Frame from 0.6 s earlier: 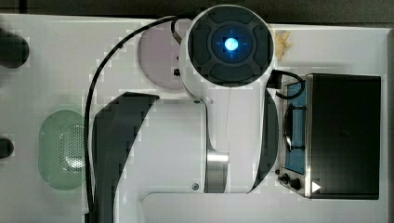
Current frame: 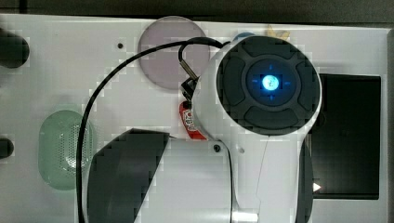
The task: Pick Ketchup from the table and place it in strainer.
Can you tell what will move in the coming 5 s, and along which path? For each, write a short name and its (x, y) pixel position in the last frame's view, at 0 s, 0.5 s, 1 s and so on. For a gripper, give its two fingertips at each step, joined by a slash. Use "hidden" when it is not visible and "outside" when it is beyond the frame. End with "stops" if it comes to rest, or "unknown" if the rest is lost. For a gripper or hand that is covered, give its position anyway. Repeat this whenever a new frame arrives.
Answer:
red ketchup bottle: (196, 127) hidden hidden (196, 127) hidden hidden hidden hidden hidden (92, 139) (65, 149)
robot gripper: (202, 103)/(261, 105) (199, 102)/(246, 101) (194, 106)/(232, 102) (188, 116)/(221, 110) (187, 123)/(216, 116) (186, 127)/(211, 120) (187, 126)/(208, 120) (173, 124)/(196, 120) (132, 125)/(157, 123) (79, 142)/(103, 141) (54, 151)/(77, 151)

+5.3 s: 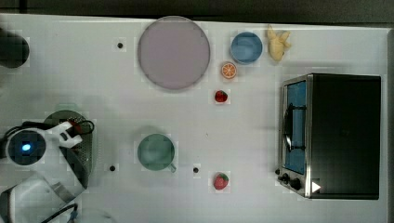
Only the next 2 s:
robot gripper: (60, 150)/(83, 150) (54, 150)/(90, 150) (55, 149)/(105, 149) (148, 136)/(204, 139) (211, 128)/(271, 133)

